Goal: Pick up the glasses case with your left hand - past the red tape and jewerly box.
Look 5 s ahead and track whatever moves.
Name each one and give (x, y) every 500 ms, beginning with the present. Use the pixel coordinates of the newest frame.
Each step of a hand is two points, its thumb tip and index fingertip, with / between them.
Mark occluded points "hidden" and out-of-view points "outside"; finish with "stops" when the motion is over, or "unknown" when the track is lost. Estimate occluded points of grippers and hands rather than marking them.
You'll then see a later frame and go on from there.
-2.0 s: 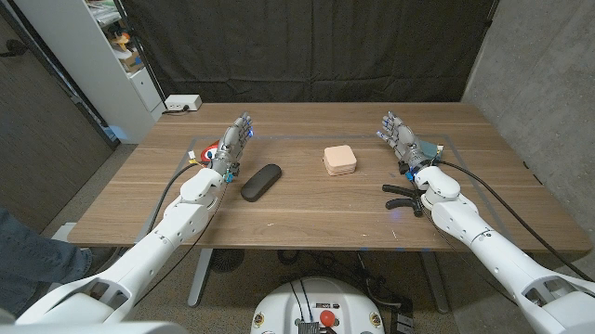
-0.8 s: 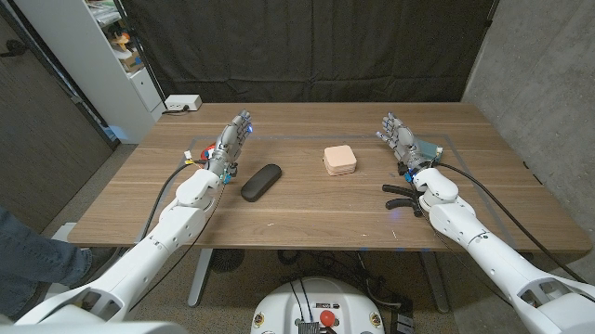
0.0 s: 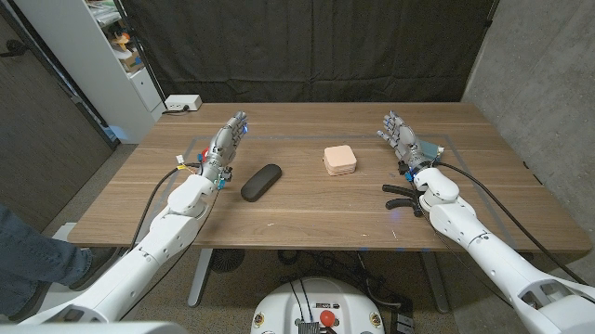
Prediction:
left robot hand: (244, 120)/(241, 112) (240, 122)/(237, 115) (238, 123)/(235, 117) (237, 124)/(234, 119) (236, 124)/(234, 119) (234, 125)/(233, 121) (233, 126)/(230, 121) (232, 127)/(228, 120) (235, 127)/(229, 119) (239, 128)/(231, 119) (243, 130)/(232, 118)
right robot hand: (391, 111)/(385, 117) (392, 111)/(386, 117) (395, 112)/(389, 117) (398, 113)/(391, 117) (399, 114)/(392, 118) (401, 114)/(393, 119) (403, 114)/(395, 118) stops

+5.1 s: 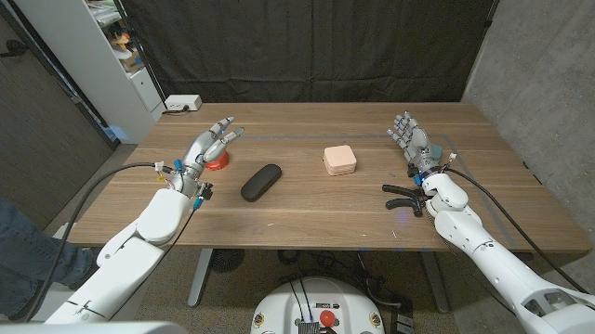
left robot hand: (244, 130)/(232, 118) (245, 132)/(232, 118) (246, 134)/(231, 118) (247, 137)/(231, 120) (249, 140)/(233, 122) (251, 142)/(235, 124) (251, 145)/(235, 125) (251, 146)/(233, 128) (255, 146)/(234, 130) (260, 146)/(235, 132) (262, 149)/(236, 136)

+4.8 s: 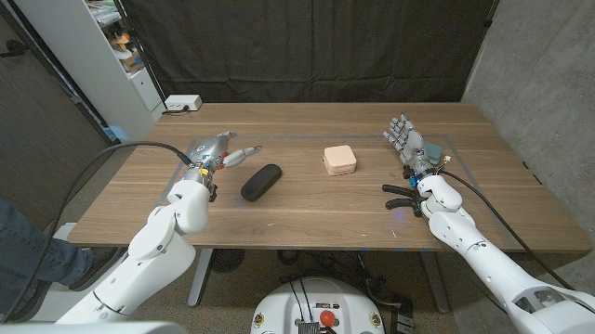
left robot hand: (261, 148)/(235, 135) (263, 150)/(237, 138) (264, 154)/(238, 142) (266, 158)/(239, 146) (267, 161)/(240, 148) (269, 164)/(241, 151) (272, 168)/(244, 156) (276, 172)/(248, 161) (276, 175)/(249, 164) (276, 178)/(250, 168) (276, 182)/(251, 172)

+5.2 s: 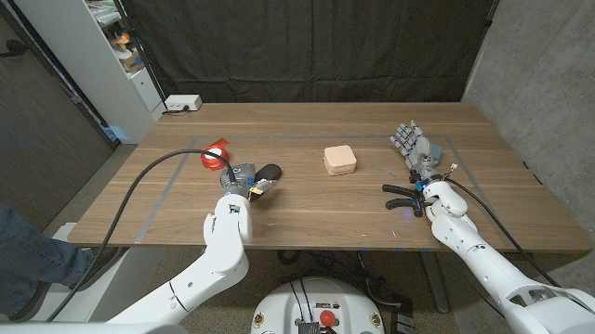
robot's left hand: (264, 177) (265, 178) (264, 181) (264, 183) (264, 186) (263, 189) (264, 189) (263, 188) (259, 185) (257, 181) (256, 177)

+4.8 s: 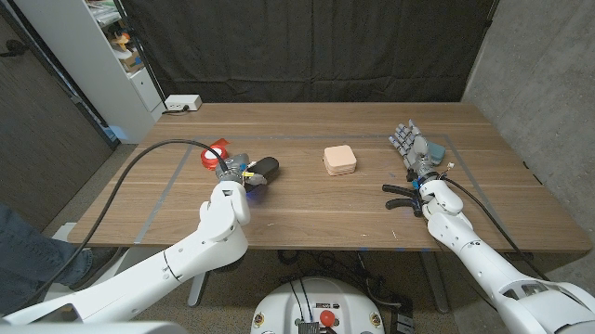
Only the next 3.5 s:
black glasses case: (258, 173) (256, 170) (255, 165) (253, 160) (252, 156) (251, 152) (248, 146) (246, 141)
left robot hand: (266, 181)/(249, 165) (264, 177)/(248, 161) (262, 172)/(246, 155) (261, 167)/(245, 150) (260, 164)/(244, 146) (259, 160)/(242, 142) (257, 155)/(239, 135) (255, 149)/(236, 128)

